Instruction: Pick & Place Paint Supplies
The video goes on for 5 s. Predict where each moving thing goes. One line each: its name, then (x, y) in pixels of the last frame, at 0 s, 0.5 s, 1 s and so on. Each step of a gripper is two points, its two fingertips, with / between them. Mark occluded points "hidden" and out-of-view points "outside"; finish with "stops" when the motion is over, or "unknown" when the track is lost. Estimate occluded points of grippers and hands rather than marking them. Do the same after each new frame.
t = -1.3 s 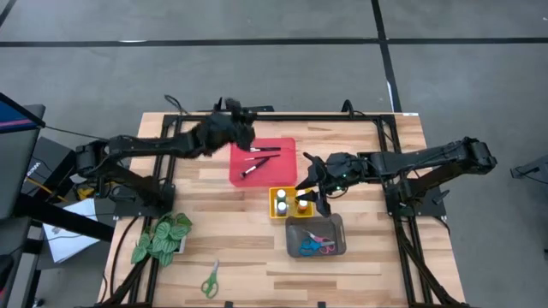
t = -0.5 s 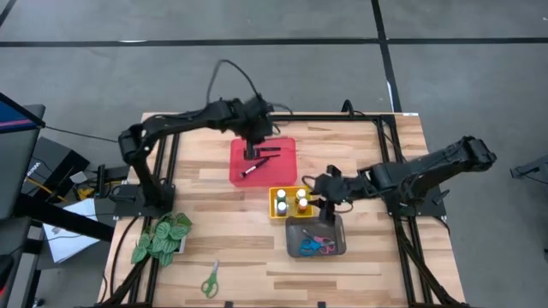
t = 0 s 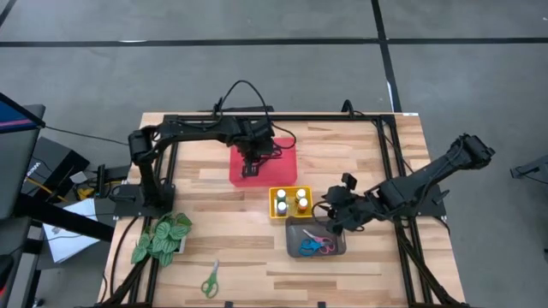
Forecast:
robot's left gripper: (258, 159)/(258, 159) (258, 154)/(258, 155) (257, 155)/(257, 156) (260, 152)/(260, 154) (261, 144)/(261, 149) (253, 127)/(253, 133) (246, 134)/(245, 142) (249, 182)/(247, 189) (218, 242)/(214, 249) (212, 260)/(208, 267) (210, 271)/(207, 278)

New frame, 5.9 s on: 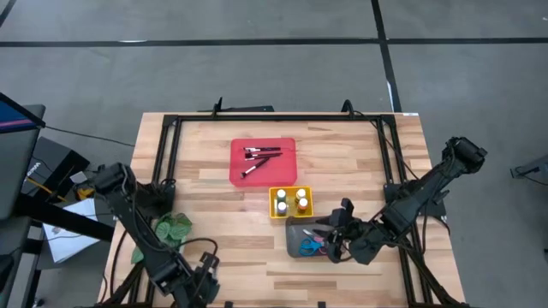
robot's left gripper: (209, 288)/(205, 294) (222, 289)/(217, 294) (227, 291)/(221, 295) (226, 289)/(221, 292) (221, 285)/(215, 288) stops

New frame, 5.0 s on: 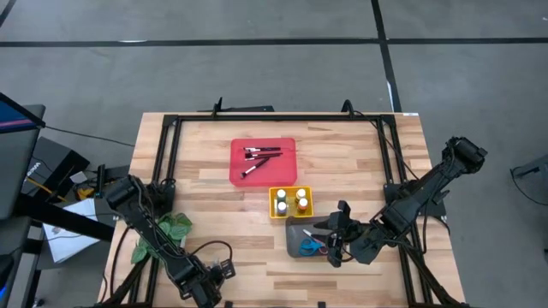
green-handled scissors: hidden hidden hidden hidden hidden hidden hidden hidden (251, 233) (256, 226) (265, 215)
robot's left gripper: (219, 283)/(213, 286) (218, 283)/(213, 286) (214, 285)/(214, 286) (216, 284)/(216, 284) (226, 275)/(226, 275) (229, 271)/(229, 271) (231, 269)/(231, 269) (235, 259)/(235, 259) (249, 241)/(249, 241) (255, 211)/(255, 211) (262, 198)/(262, 198)
robot's right gripper: (312, 235)/(314, 227) (312, 235)/(314, 227) (312, 235)/(314, 227) (312, 235)/(314, 227) (312, 235)/(314, 227) (312, 235)/(314, 227) (312, 235)/(314, 227) (312, 235)/(314, 227) (312, 236)/(314, 228) (301, 229)/(304, 221) (285, 226)/(287, 217)

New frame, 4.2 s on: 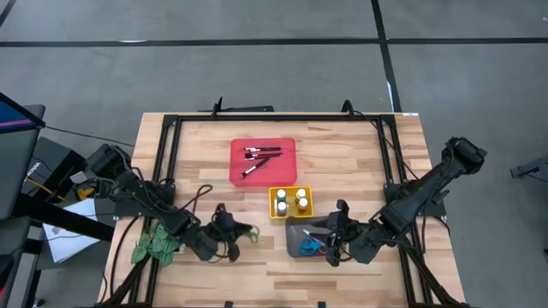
green-handled scissors: (251, 233) (259, 222) (268, 211) (271, 220) (271, 242) (273, 256) (277, 254) (278, 254) (281, 258) (286, 257) (302, 242)
robot's left gripper: (252, 228)/(252, 228) (259, 204)/(259, 204) (269, 198)/(269, 198) (279, 219)/(279, 219) (270, 247)/(270, 247) (279, 252)/(279, 252) (282, 249)/(282, 249) (283, 245)/(283, 245) (283, 245)/(283, 245) (281, 229)/(276, 234) (238, 235)/(233, 241)
robot's right gripper: (310, 233)/(312, 225) (291, 226)/(293, 218) (284, 224)/(286, 216) (285, 231)/(287, 222) (283, 249)/(282, 239) (282, 255)/(280, 245) (283, 262)/(280, 252) (282, 260)/(280, 254) (282, 258)/(281, 258) (285, 265)/(285, 265) (292, 252)/(292, 252)

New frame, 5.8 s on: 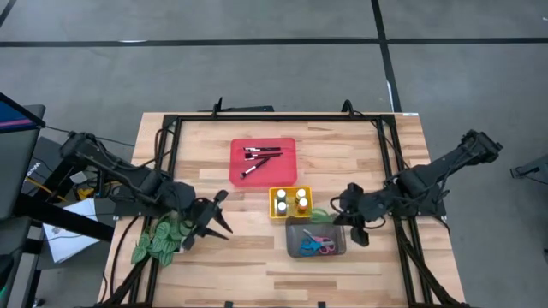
green-handled scissors: (326, 217) (312, 239) (312, 245) (311, 244) (311, 244) (309, 243) (307, 241) (308, 238) (309, 236) stops
robot's left gripper: (232, 234)/(228, 239) (238, 221)/(235, 227) (234, 196)/(233, 201) (229, 192)/(228, 197) (221, 192)/(220, 197) (215, 191)/(214, 197) (216, 188)/(216, 193) (219, 189)/(218, 195) stops
robot's right gripper: (334, 222)/(334, 222) (319, 241)/(319, 241) (319, 246)/(319, 246) (318, 246)/(318, 246) (319, 247)/(319, 247) (320, 247)/(320, 247) (319, 245)/(319, 245) (316, 243)/(316, 243) (320, 238)/(320, 238) stops

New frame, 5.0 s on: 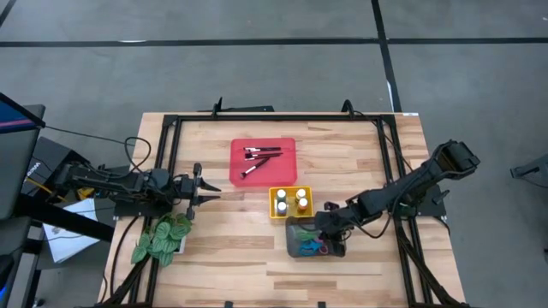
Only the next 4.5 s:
robot's right gripper: (320, 238)/(320, 238) (320, 239)/(320, 236) (318, 236)/(318, 233) (311, 213)/(311, 213) (287, 207)/(287, 207) (314, 211)/(314, 211) (331, 208)/(331, 208) (337, 203)/(337, 203) (346, 195)/(346, 195) (346, 193)/(346, 193)

